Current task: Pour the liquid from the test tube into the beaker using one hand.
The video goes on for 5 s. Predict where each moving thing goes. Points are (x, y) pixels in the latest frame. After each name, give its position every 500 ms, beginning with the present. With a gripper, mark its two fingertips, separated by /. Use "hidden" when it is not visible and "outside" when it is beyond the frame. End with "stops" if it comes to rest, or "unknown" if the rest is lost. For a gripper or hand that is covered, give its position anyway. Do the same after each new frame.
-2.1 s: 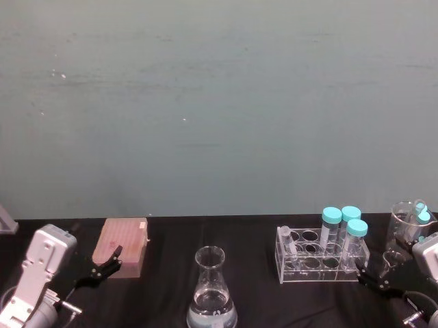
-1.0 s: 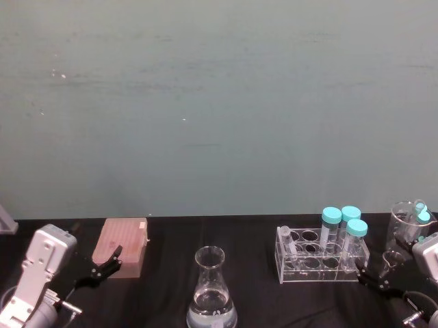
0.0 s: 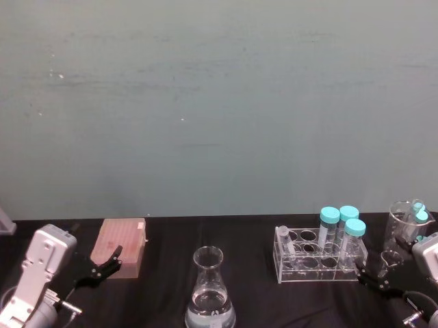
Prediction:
right gripper: (357, 261)/(397, 236) (357, 261)/(397, 236) (348, 258)/(388, 233) (326, 251)/(364, 225) (284, 242)/(318, 210) (269, 246)/(298, 213) (265, 252)/(293, 219) (266, 252)/(293, 220) (267, 250)/(295, 221) (274, 243)/(288, 229) (276, 240)/(288, 230)

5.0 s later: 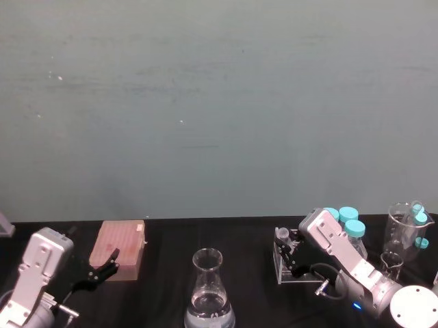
small clear test tube: (289, 248) (290, 244) (292, 240) (289, 230) (281, 212) (265, 212) (248, 217) (239, 220) (235, 222) (232, 220) (230, 219)
right gripper: (276, 240)/(288, 230) (278, 235)/(291, 227) (280, 231)/(294, 225) (277, 221)/(291, 214) (267, 203)/(279, 193) (252, 209)/(260, 197) (236, 220)/(238, 208) (228, 227)/(228, 214) (224, 231)/(224, 218) (221, 231)/(221, 218) (221, 231)/(219, 218)

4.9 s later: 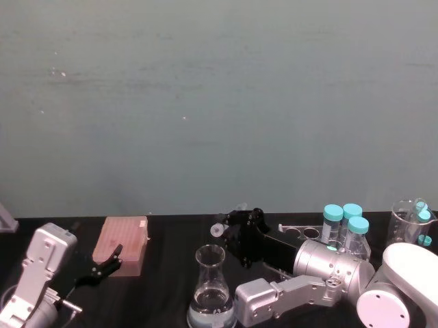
small clear test tube: (230, 219) (229, 219) (229, 219) (228, 219) (227, 218) (225, 217) (223, 217) (223, 219) (224, 219) (234, 208) (274, 199)
right gripper: (221, 230)/(219, 217) (222, 232)/(218, 220) (223, 232)/(217, 220) (223, 232)/(216, 221) (223, 231)/(214, 221) (222, 230)/(212, 221) (221, 230)/(209, 222) (221, 233)/(210, 225) (222, 233)/(210, 225) (227, 219)/(221, 207) (261, 195)/(270, 184)

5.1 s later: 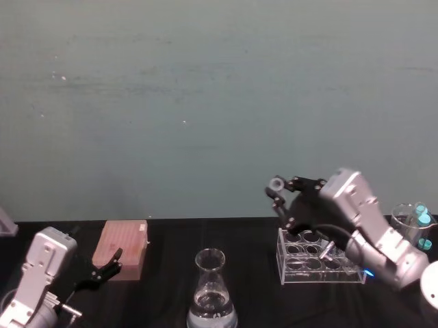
small clear test tube: (282, 197) (299, 207) (301, 216) (297, 222) (294, 230) (292, 231) (292, 234) (291, 239) stops
right gripper: (268, 191)/(279, 179) (290, 195)/(305, 190) (293, 203)/(309, 199) (290, 210)/(305, 206) (287, 218)/(302, 214) (285, 219)/(300, 215) (284, 221)/(299, 218) (282, 224)/(298, 218) (279, 225)/(297, 213) (273, 229)/(302, 209) (269, 230)/(301, 207)

